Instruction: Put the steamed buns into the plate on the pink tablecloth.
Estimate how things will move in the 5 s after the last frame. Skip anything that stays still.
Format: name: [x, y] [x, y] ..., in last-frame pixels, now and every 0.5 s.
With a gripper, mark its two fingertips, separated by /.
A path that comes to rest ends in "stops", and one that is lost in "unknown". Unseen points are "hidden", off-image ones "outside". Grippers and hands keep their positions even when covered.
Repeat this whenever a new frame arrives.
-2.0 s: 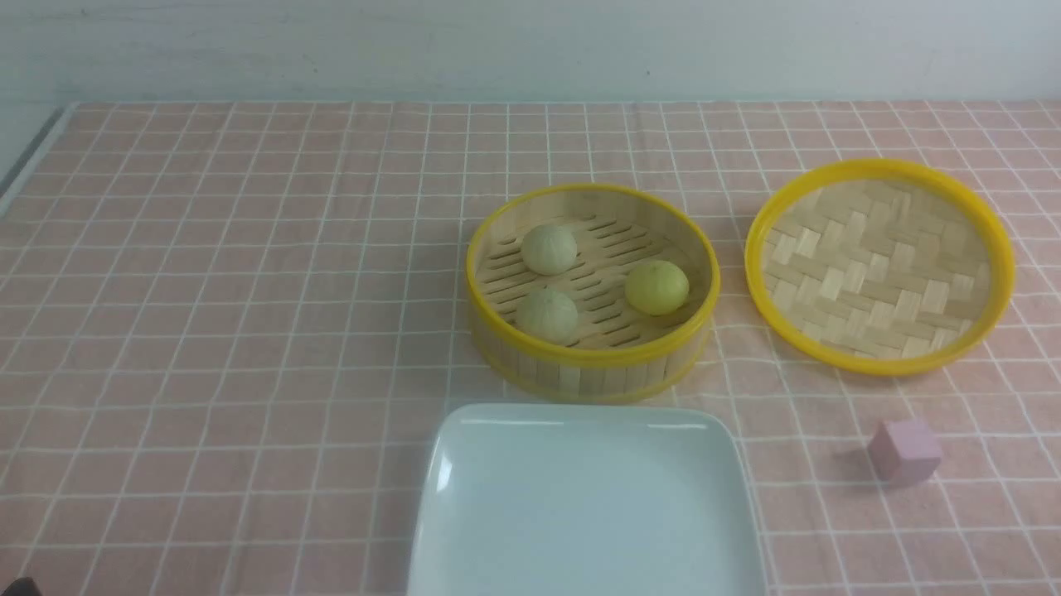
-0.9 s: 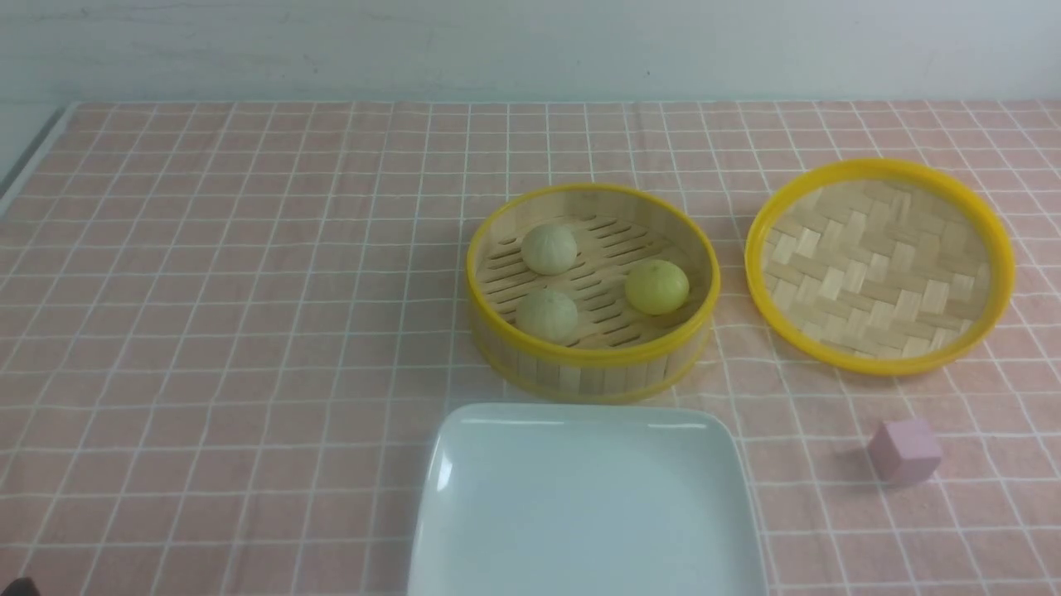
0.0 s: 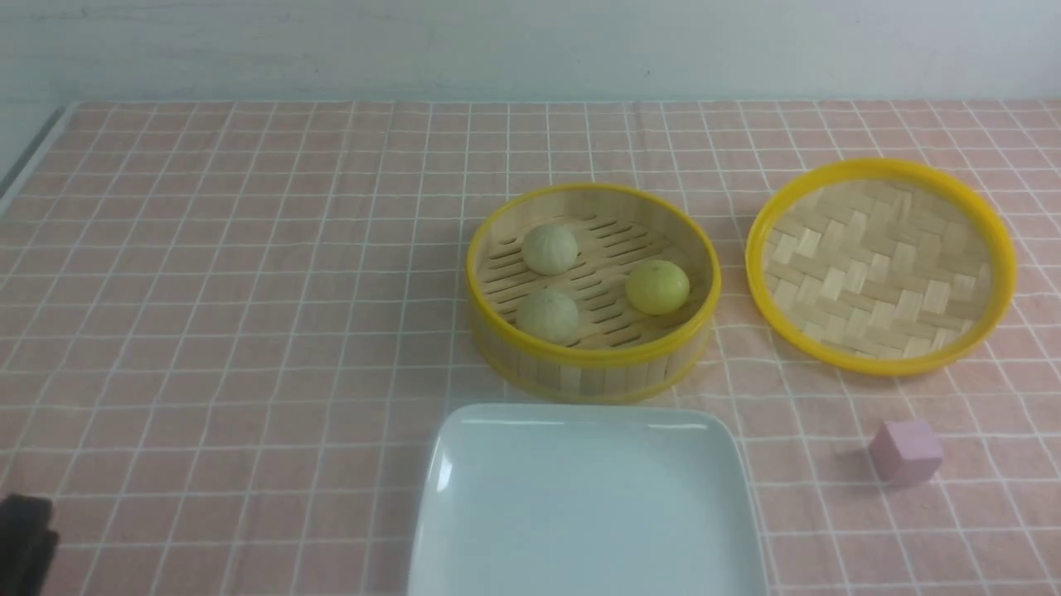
yellow steamed bun: [657, 286] [657, 286] [657, 286] [657, 286] [658, 293] [711, 262] [683, 488] [695, 485] stops
white steamed bun: [547, 316] [547, 316] [547, 316] [547, 316] [547, 316] [547, 316] [547, 316] [547, 316] [544, 315] [541, 315] [542, 370]
robot's left gripper: [40, 537]/[34, 509] [16, 554]/[16, 554] outside [181, 584]/[186, 582] [180, 574]/[187, 572] [179, 575]/[189, 572] [176, 553]/[188, 549] [207, 466]/[227, 459] [509, 321]/[556, 316] [530, 297]/[573, 298] [527, 214]/[530, 214]
robot's right gripper: outside outside [843, 473]/[846, 473] [694, 326]/[710, 321] [656, 281]/[672, 278] [707, 235]/[709, 235] [663, 459]/[687, 453] [814, 380]/[856, 364] outside outside outside

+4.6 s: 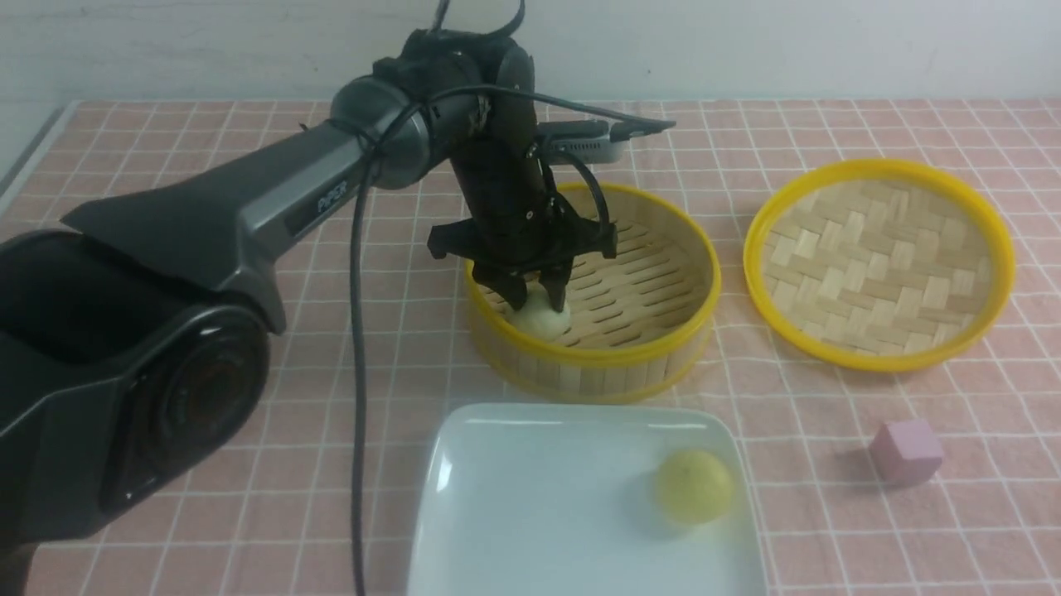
white steamed bun: [540, 315] [542, 383] [544, 452] [549, 495] [559, 498] [559, 498] [559, 498] [559, 498] hidden [559, 498] [559, 498]
white steamed bun: hidden hidden hidden hidden [549, 248] [548, 246] [525, 273] [462, 459] [511, 591] stops
robot's left gripper: [528, 303]/[564, 304] [518, 174]/[521, 175] [525, 433]/[533, 435] [530, 444]/[600, 451] [550, 234]/[551, 234] [534, 245]/[570, 245] [525, 168]/[529, 169] [469, 482]/[474, 483] [503, 571]/[540, 580] [507, 497]/[571, 516] [503, 502]/[566, 521]
robot's right gripper: outside outside outside outside [1059, 544]/outside [1059, 542]/outside [1059, 548]/outside [1059, 551]/outside outside outside outside

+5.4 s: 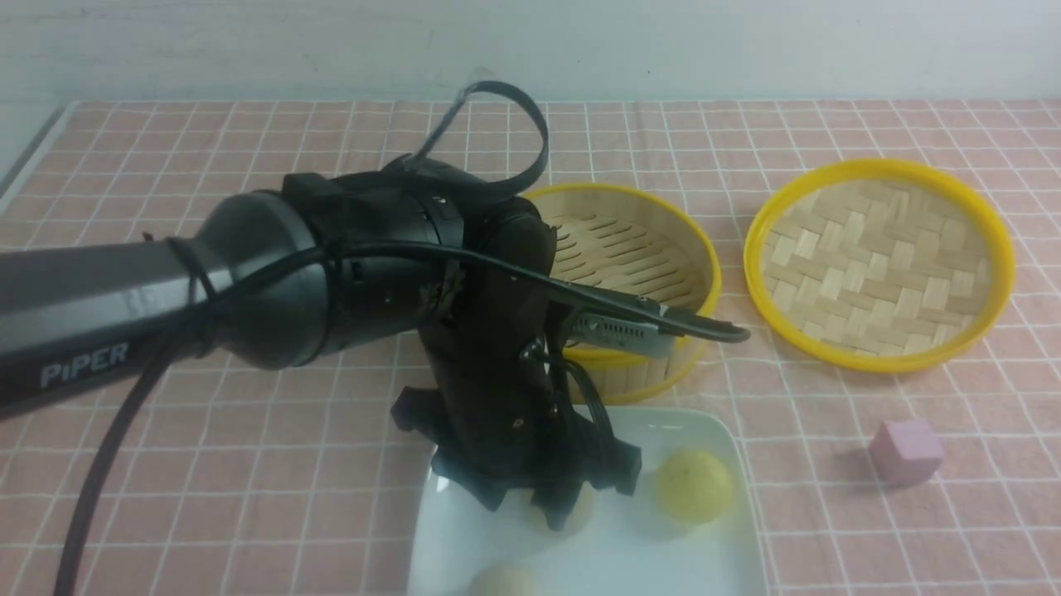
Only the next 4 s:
robot's left gripper: [504, 497]/[562, 516] [528, 449]/[528, 449] [340, 368]/[340, 368] [375, 405]/[375, 405] [352, 508]/[355, 509] [144, 567]/[149, 567] outside/[36, 594] stops

